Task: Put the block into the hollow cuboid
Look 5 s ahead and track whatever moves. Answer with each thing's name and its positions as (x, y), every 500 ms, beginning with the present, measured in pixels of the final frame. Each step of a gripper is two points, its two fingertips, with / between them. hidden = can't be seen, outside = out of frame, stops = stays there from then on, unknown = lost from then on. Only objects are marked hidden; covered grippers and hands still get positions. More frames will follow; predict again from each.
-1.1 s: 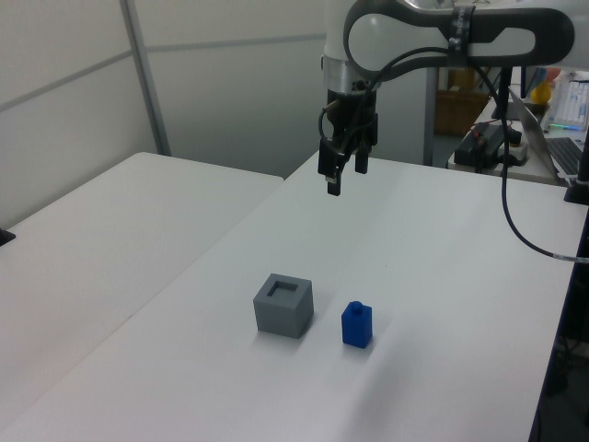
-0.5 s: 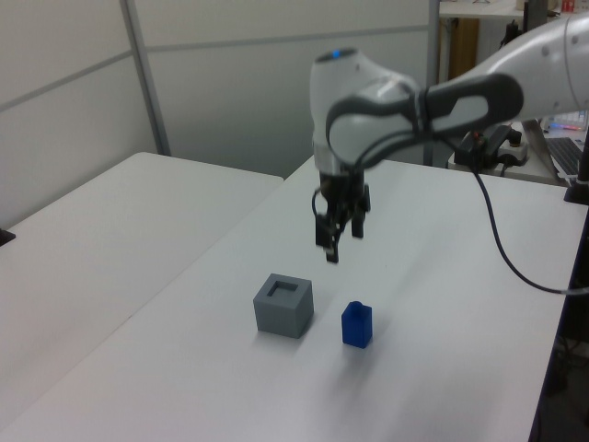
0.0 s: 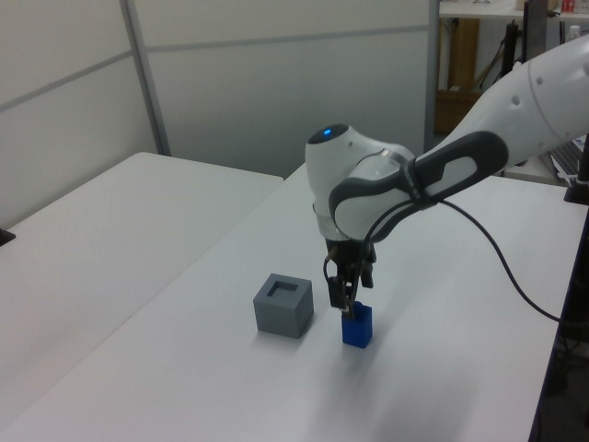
blue block: (357, 325) (357, 325) (356, 304) (323, 254) (288, 258) (279, 273) (283, 276) (285, 274) (285, 273) (281, 277) (281, 279)
gripper: (368, 289)/(350, 317) (369, 304)/(353, 330) (372, 306)/(363, 323) (332, 236)/(320, 250) (297, 251)/(285, 265) (287, 261)/(276, 275) (292, 264)/(282, 279) (294, 262)/(285, 277) (293, 261)/(284, 276) (289, 266)/(281, 281) (289, 267)/(280, 283)

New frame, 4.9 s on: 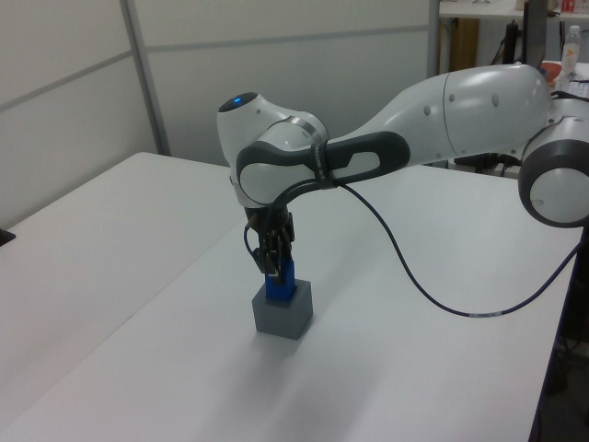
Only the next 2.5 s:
gripper: (289, 267)/(280, 282) (294, 264)/(280, 286) (295, 258)/(281, 279) (297, 258)/(286, 274) (296, 252)/(285, 269) (340, 173)/(317, 196)

